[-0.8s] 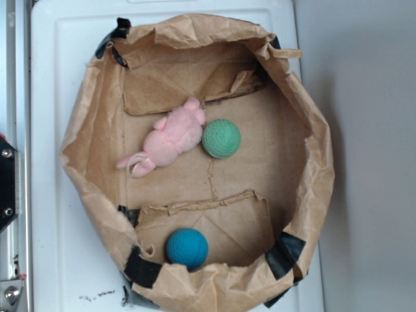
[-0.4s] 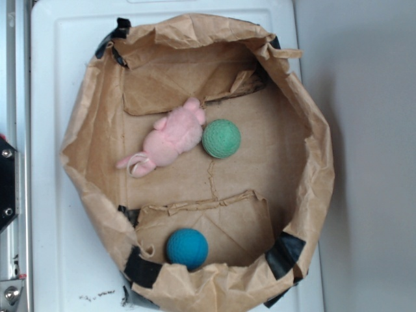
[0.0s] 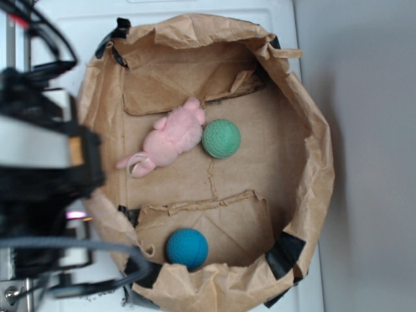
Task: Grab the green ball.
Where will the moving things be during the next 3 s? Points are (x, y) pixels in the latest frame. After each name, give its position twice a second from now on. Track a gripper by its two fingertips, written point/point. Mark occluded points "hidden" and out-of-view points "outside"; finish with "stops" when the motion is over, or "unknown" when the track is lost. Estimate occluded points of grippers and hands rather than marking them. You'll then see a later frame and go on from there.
black robot gripper: (86, 235)/(75, 114) (128, 222)/(118, 110) (162, 209)/(152, 105) (180, 196)/(173, 100) (218, 181)/(211, 85) (224, 175)/(219, 88) (212, 170)/(208, 109)

